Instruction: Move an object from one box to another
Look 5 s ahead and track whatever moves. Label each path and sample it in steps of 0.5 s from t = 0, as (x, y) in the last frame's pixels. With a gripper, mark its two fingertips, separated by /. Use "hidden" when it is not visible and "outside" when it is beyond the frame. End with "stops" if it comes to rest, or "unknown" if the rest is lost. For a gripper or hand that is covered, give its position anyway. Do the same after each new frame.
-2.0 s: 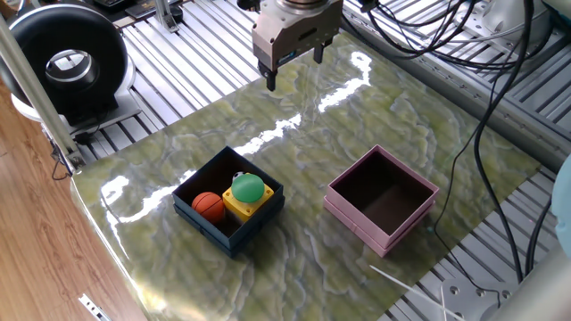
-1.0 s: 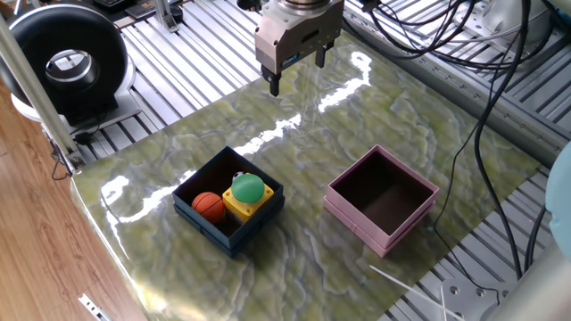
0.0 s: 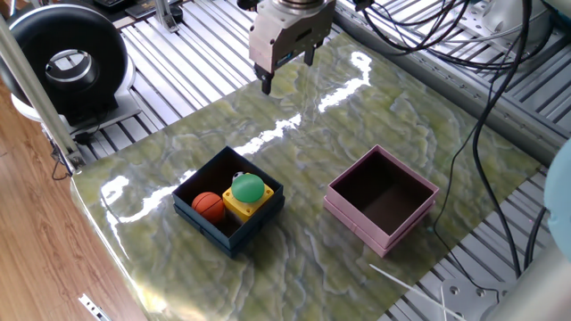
gripper: (274, 86)/(299, 69) (278, 78)/(287, 73) (280, 76)/(283, 74) (279, 77)/(282, 75) (278, 77)/(281, 75) (278, 77)/(281, 75) (277, 78)/(280, 76) (268, 82)/(286, 72) (260, 68)/(269, 63) (243, 59)/(258, 47) (224, 43)/(239, 30)

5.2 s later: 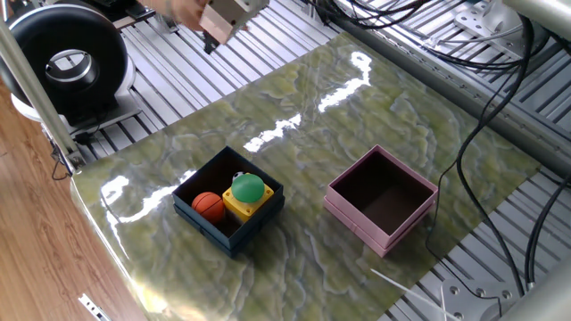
gripper: (217, 39)/(231, 26) (207, 37)/(221, 24) (205, 43)/(219, 29) (231, 74)/(244, 60) (248, 103)/(262, 88) (237, 125)/(260, 104) (224, 149)/(250, 128) (222, 170)/(249, 150) (225, 181)/(253, 161) (230, 191)/(258, 171) (233, 199)/(260, 179)

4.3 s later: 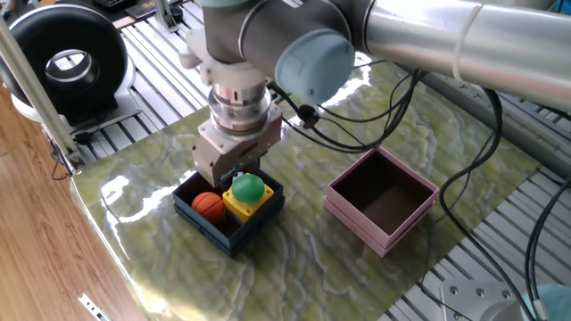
yellow switch box with green button: (248, 198) (248, 198) (248, 198) (248, 198) (248, 198) (248, 198) (248, 197) (245, 193) (245, 185) (251, 169) (271, 151)
small soccer ball: (240, 178) hidden hidden hidden hidden hidden hidden hidden (211, 186) stops
gripper: (228, 186)/(255, 166) (232, 196)/(260, 176) (233, 200)/(260, 180) (234, 201)/(261, 180) (234, 201)/(261, 181) (238, 197)/(257, 184) (247, 189)/(250, 187) (245, 184)/(248, 183) (243, 177)/(247, 175) (250, 157)/(253, 155) (266, 139)/(269, 137)

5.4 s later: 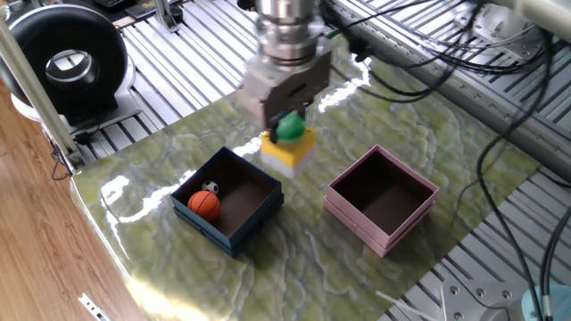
yellow switch box with green button: (289, 144) (318, 140) (328, 137) (333, 133) (349, 142) (367, 153) (376, 160) (378, 164) (381, 169) stops
gripper: (289, 132)/(292, 130) (320, 127)/(322, 125) (330, 124)/(333, 122) (334, 121)/(337, 118) (343, 125)/(346, 123) (364, 139)/(367, 137) (378, 147)/(381, 145) (382, 155)/(385, 153) (381, 157)/(384, 155) (378, 157)/(380, 155) (374, 161)/(381, 154)

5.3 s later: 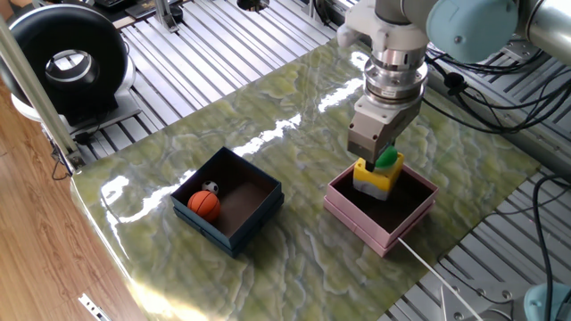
gripper: (374, 162)/(381, 155) (375, 161)/(381, 154) (375, 162)/(380, 155) (371, 165)/(382, 150) (369, 164)/(380, 149) (366, 167)/(381, 145) (366, 167)/(380, 144) (357, 163)/(373, 141) (325, 166)/(343, 145) (286, 175)/(308, 153) (250, 179)/(273, 157)

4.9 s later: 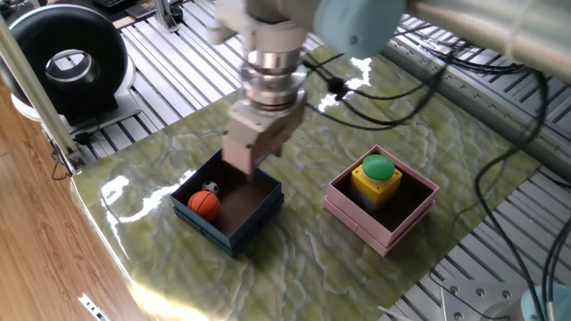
gripper: (254, 178)/(277, 156) (236, 177)/(248, 161) (251, 172)/(260, 153) (245, 179)/(251, 150) (226, 189)/(230, 159) (208, 193)/(211, 163) (207, 195)/(210, 175) (210, 206)/(212, 186) (211, 216)/(212, 186) (209, 218)/(209, 188) (204, 219)/(204, 189)

